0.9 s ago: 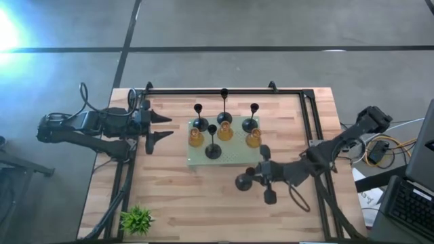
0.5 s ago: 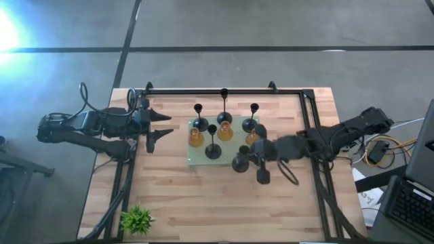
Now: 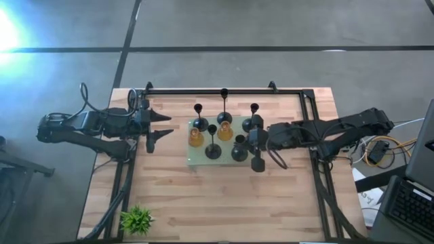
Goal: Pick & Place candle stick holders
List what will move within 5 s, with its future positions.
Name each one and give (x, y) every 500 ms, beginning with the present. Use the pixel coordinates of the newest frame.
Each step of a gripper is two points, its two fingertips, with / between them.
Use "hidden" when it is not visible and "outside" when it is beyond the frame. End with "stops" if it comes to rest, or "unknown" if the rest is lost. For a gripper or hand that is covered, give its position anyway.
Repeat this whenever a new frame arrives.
robot's left gripper: (169, 117)/(171, 127) (169, 117)/(171, 127) (169, 117)/(171, 128) (169, 117)/(171, 128) (169, 118)/(171, 128) (167, 116)/(169, 127) (157, 120)/(158, 131) (158, 125)/(158, 135) (164, 128)/(165, 138) (168, 134)/(169, 144) (170, 139)/(170, 148)
robot's right gripper: (235, 144)/(235, 144) (234, 139)/(234, 139) (233, 140)/(233, 140) (233, 140)/(233, 139) (238, 141)/(238, 135) (248, 141)/(249, 134) (277, 137)/(277, 135) (288, 139)/(288, 139) (283, 144)/(283, 143) (279, 147)/(279, 147) (276, 150)/(276, 150)

